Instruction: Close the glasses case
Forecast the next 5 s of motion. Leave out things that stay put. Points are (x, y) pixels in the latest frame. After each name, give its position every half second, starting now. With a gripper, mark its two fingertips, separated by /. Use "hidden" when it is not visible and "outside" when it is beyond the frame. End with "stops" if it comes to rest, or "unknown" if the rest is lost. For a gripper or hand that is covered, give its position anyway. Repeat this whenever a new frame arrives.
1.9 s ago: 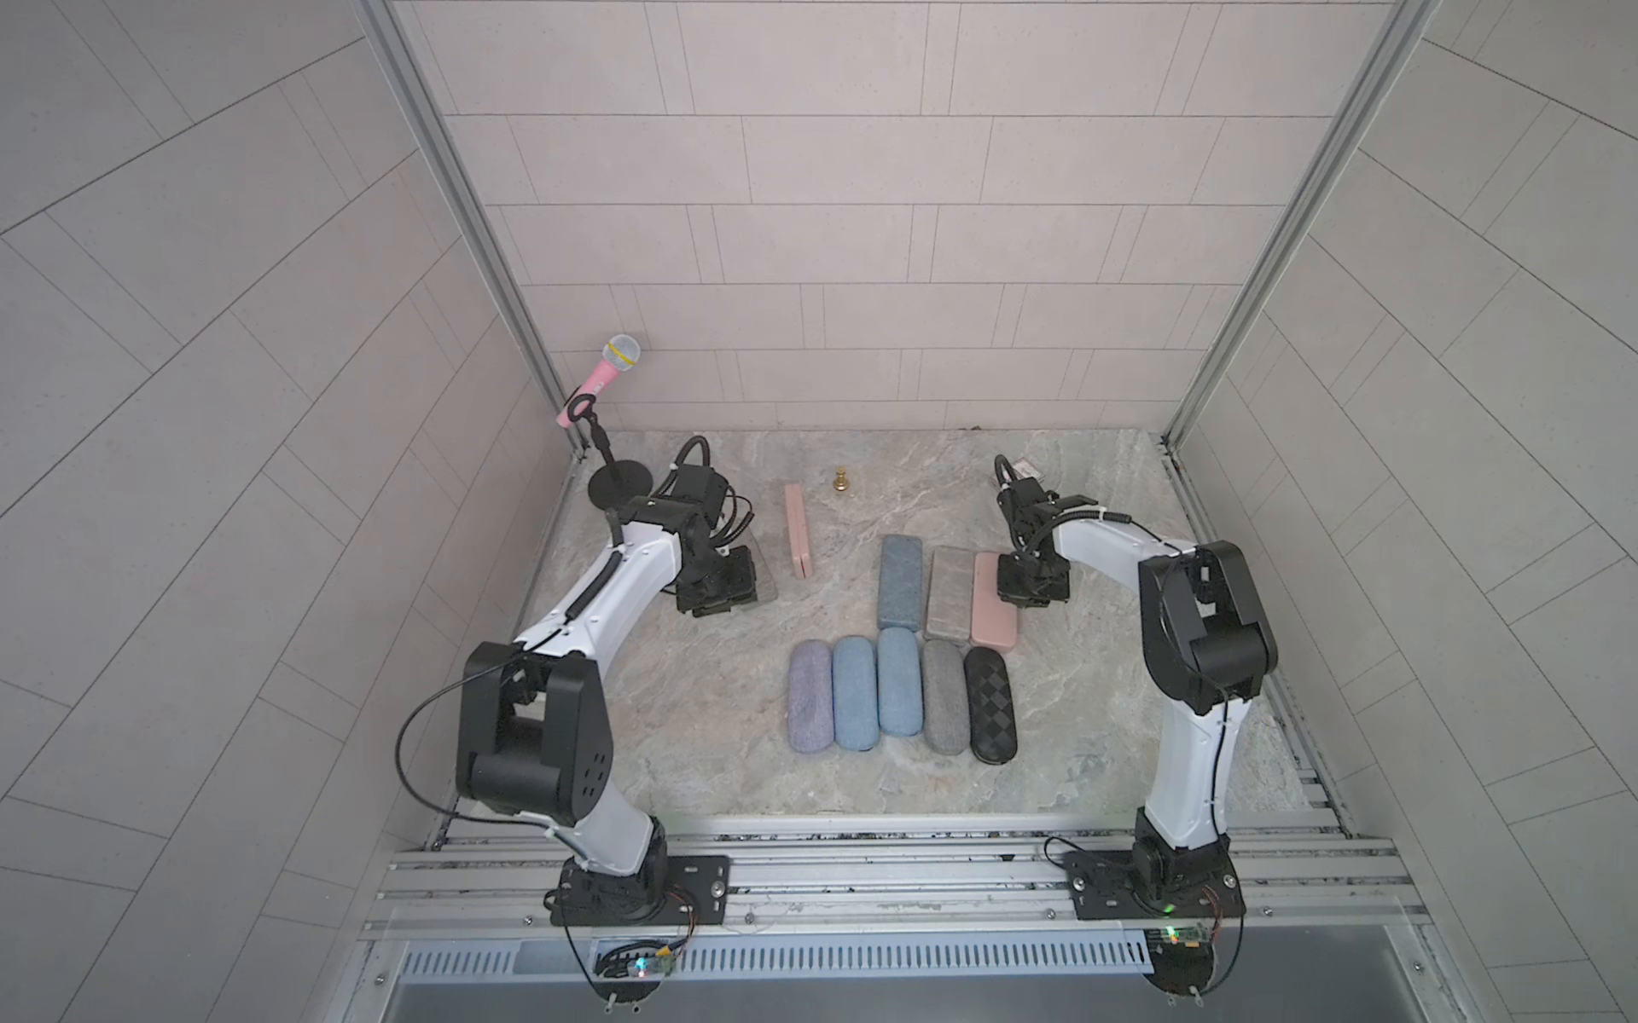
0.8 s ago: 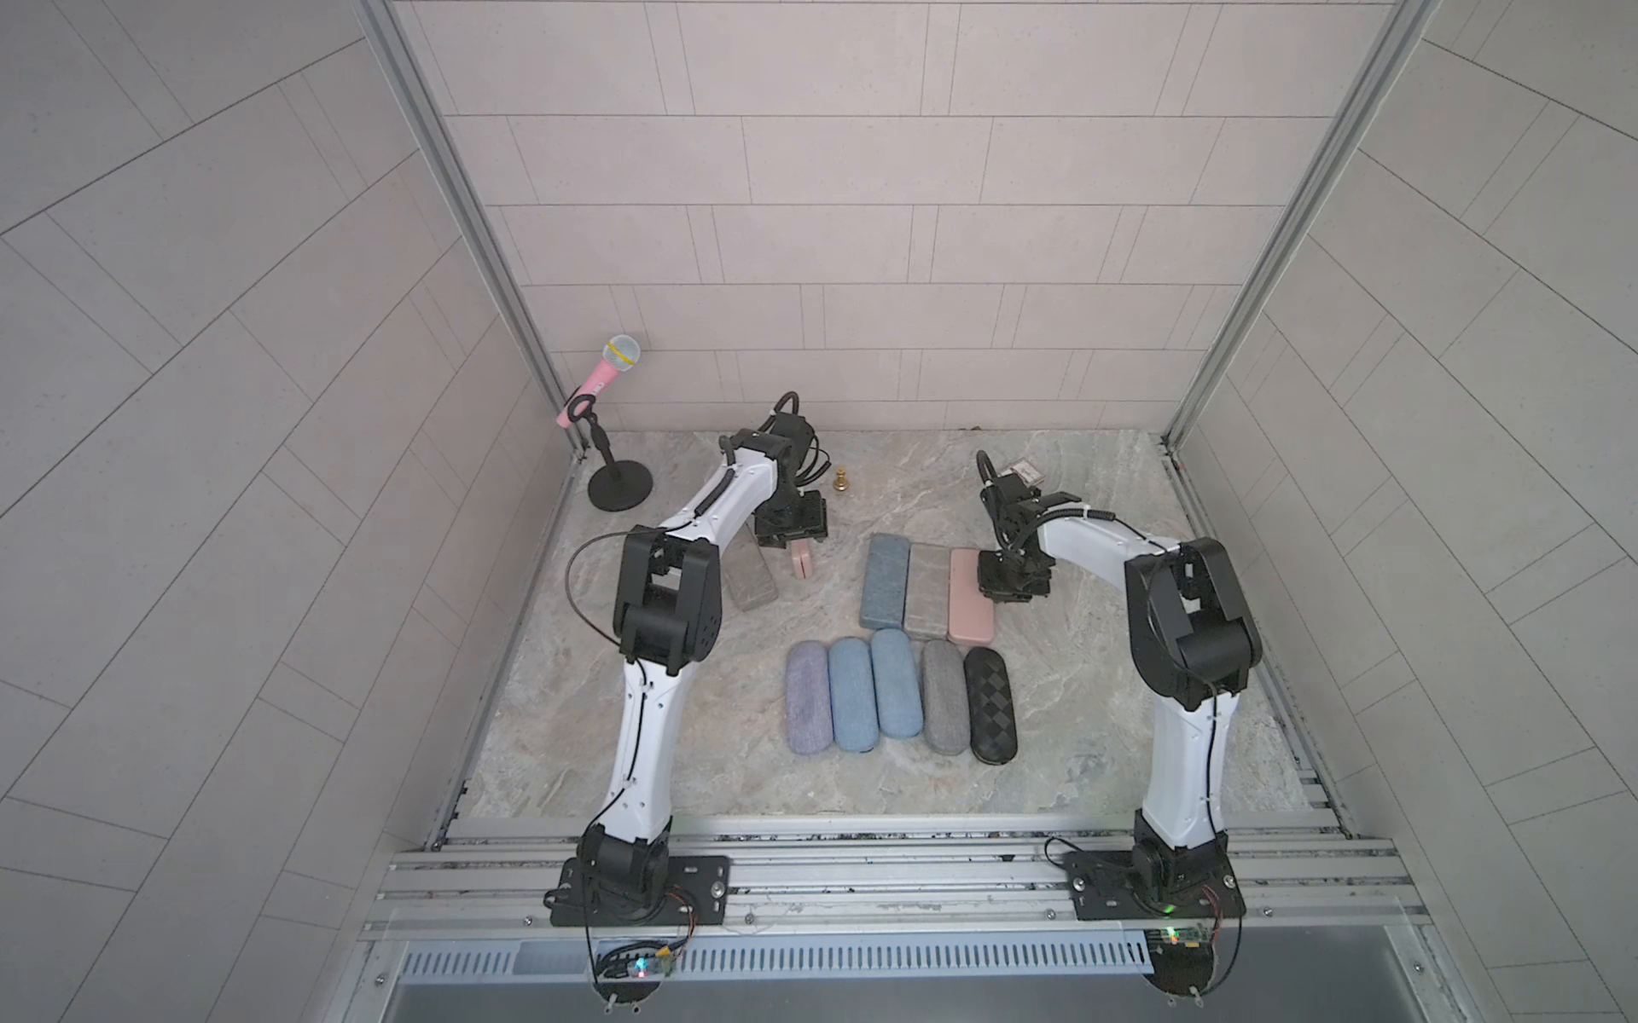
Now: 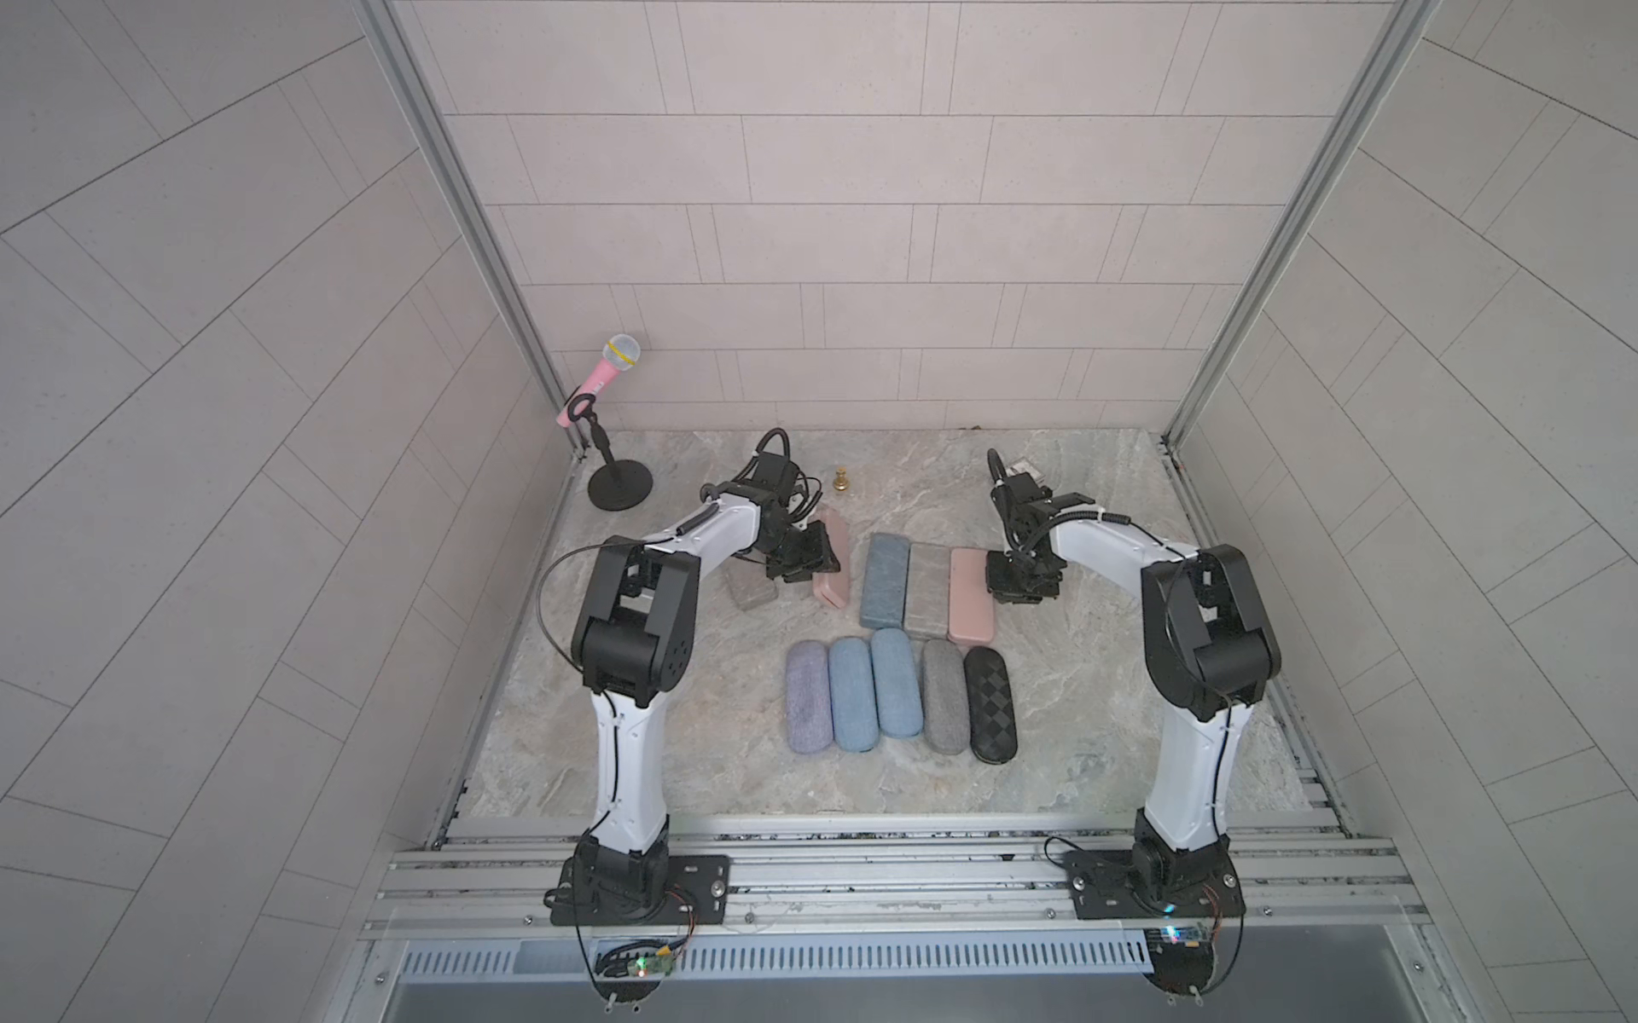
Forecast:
grey rectangular glasses case: (742, 563) (742, 563) (742, 563) (742, 563) (742, 563) (742, 563) (745, 565) (752, 571) (764, 583) (772, 605) (771, 601)
pink rectangular glasses case: (829, 558) (834, 563) (832, 570) (834, 588) (821, 590) (811, 591) (811, 591) (811, 591) (815, 591) (827, 591) (829, 591)
left gripper: (809, 570)/(824, 563) (819, 593)/(834, 586) (814, 606)/(829, 601) (816, 627)/(834, 616) (783, 599)/(816, 587) (743, 564)/(784, 552) (717, 541)/(755, 531) (729, 556)/(766, 549) (746, 574)/(782, 569) (754, 593)/(792, 590) (747, 580)/(789, 577)

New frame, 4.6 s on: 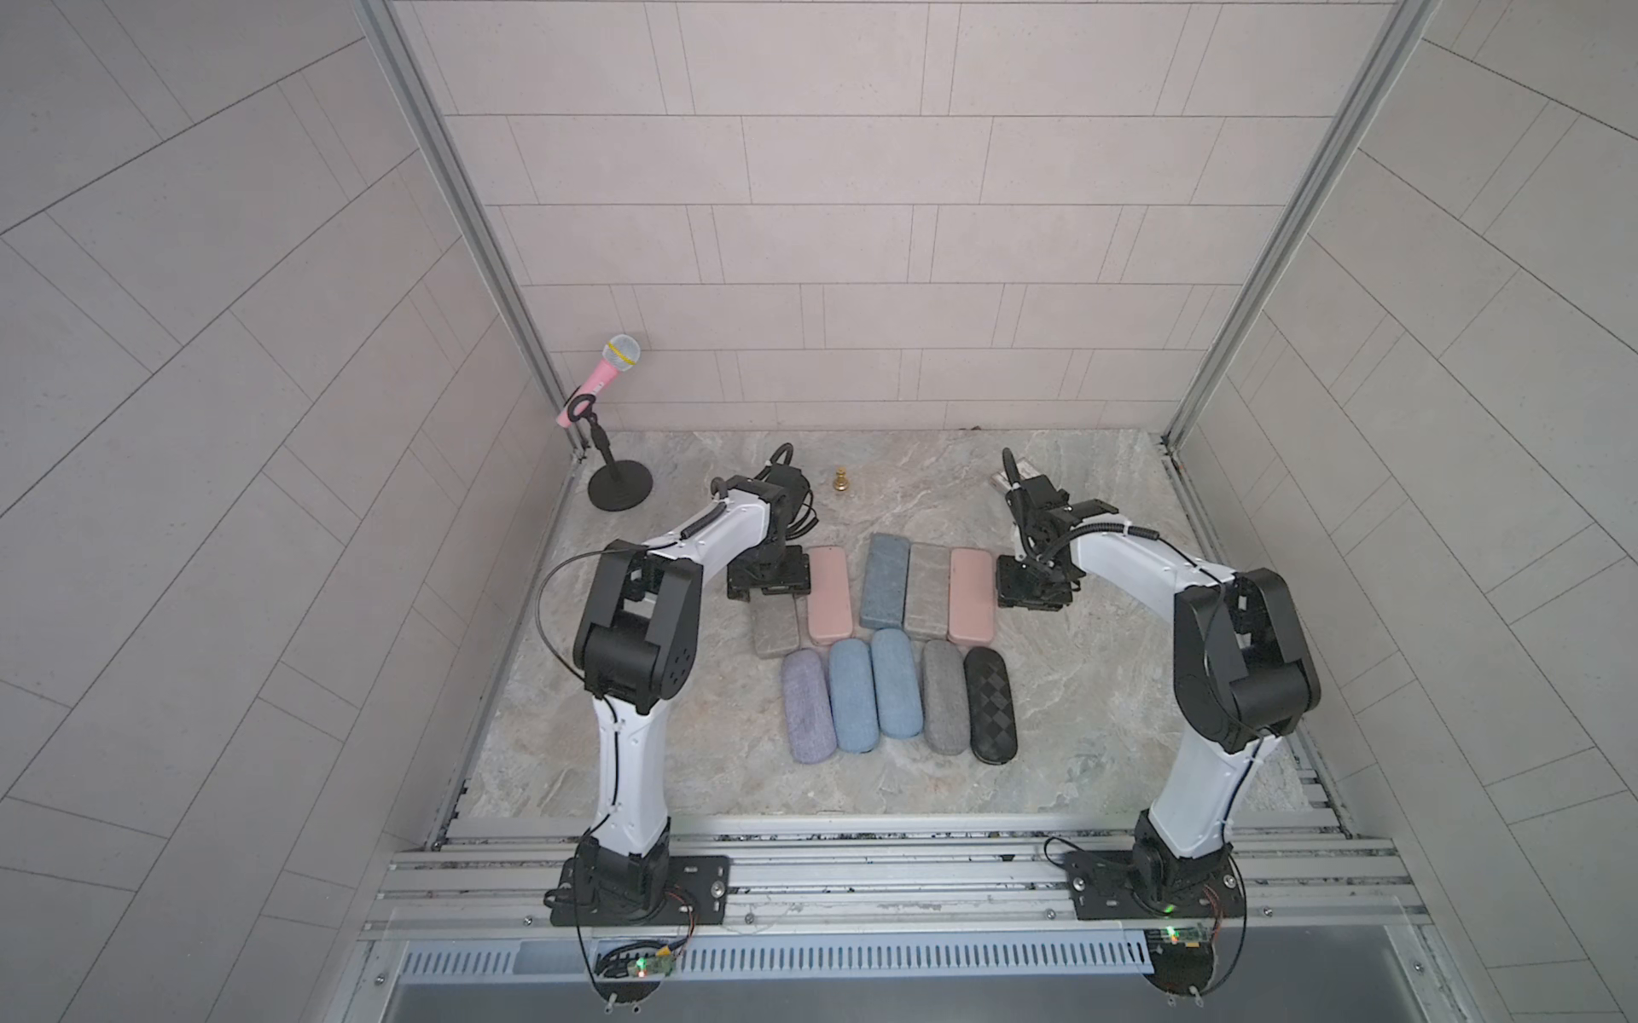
left gripper: (755, 596)/(793, 593) (745, 575)/(788, 573) (719, 588)/(742, 586) (716, 601)/(726, 598) (742, 605)/(752, 602) (748, 592)/(758, 590) (730, 587)/(741, 584) (738, 697)/(748, 695) (753, 700)/(763, 698) (760, 687)/(770, 685) (755, 652)/(767, 650)
right gripper: (1019, 604)/(1029, 604) (1031, 601)/(1042, 601) (1027, 606)/(1037, 606) (1011, 606)/(1022, 606) (990, 597)/(1000, 597) (997, 593)/(1008, 593) (1033, 609)/(1044, 609) (1042, 696)/(1052, 696) (1015, 706)/(1025, 706) (1002, 704)/(1012, 704) (1027, 667)/(1039, 670)

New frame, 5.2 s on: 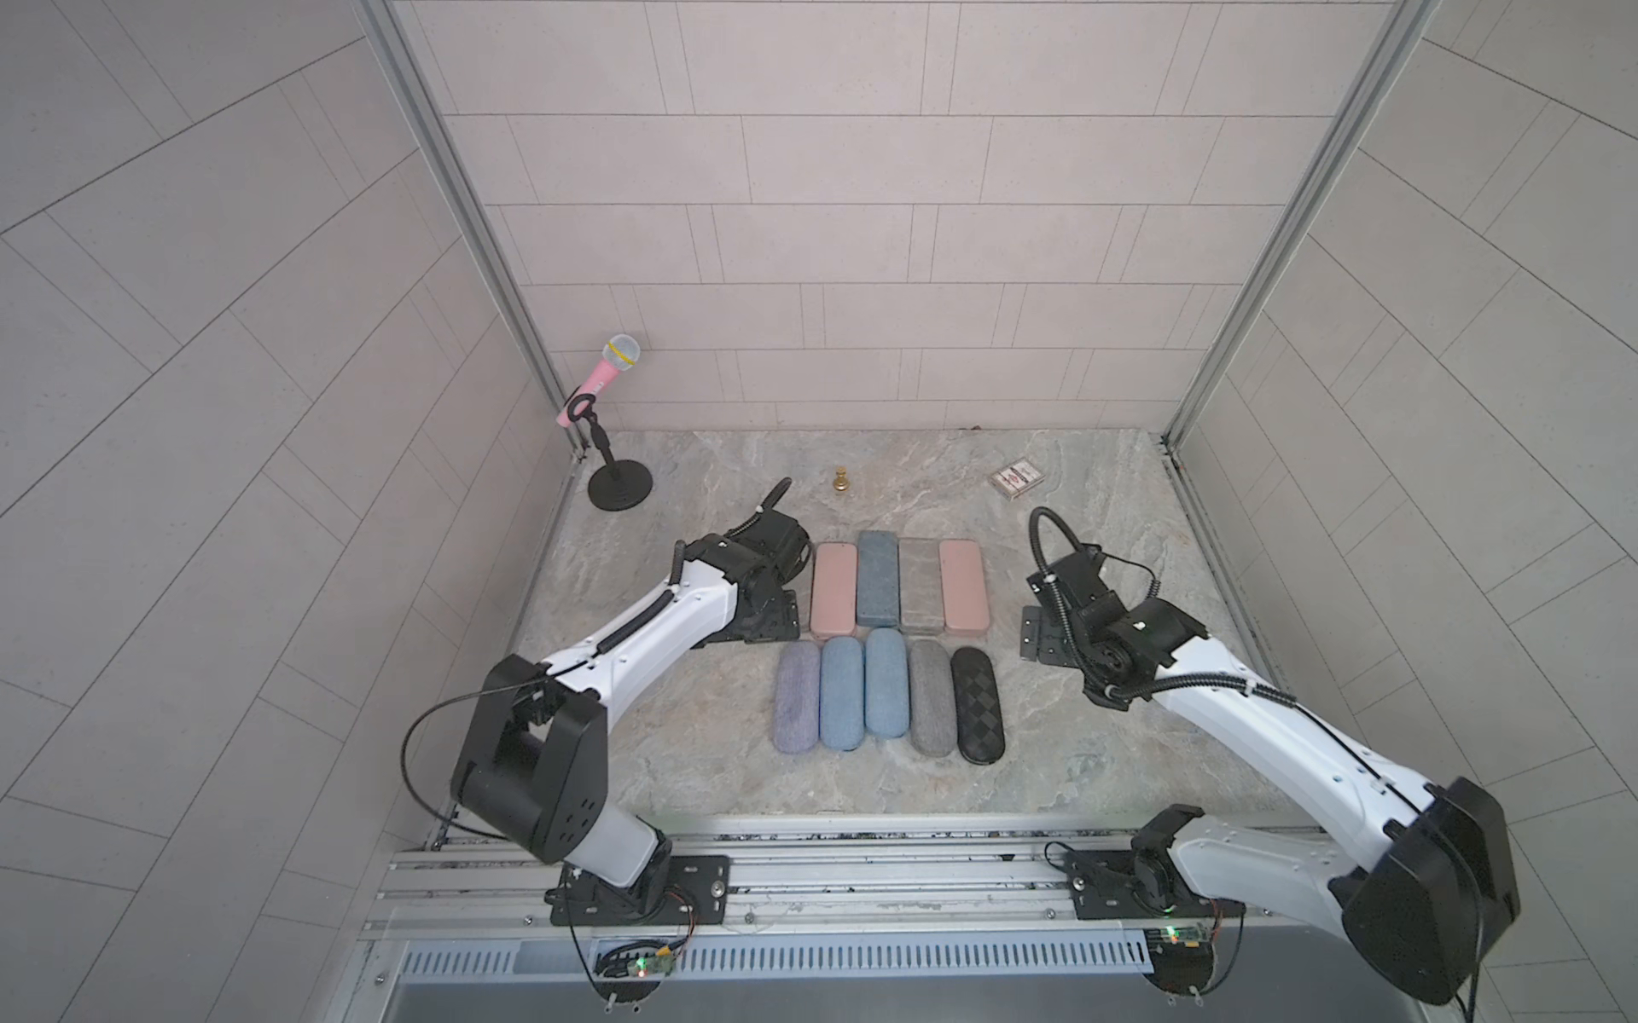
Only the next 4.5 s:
left gripper: (752, 637)/(765, 634) (704, 594)/(724, 593) (653, 573)/(686, 575) (629, 588)/(697, 584) (614, 603)/(703, 594) stops
right gripper: (1039, 650)/(1052, 655) (1088, 630)/(1119, 636) (1088, 624)/(1149, 632) (1092, 616)/(1181, 630) (1091, 608)/(1192, 621) (1082, 598)/(1181, 613) (1072, 588)/(1167, 606) stops

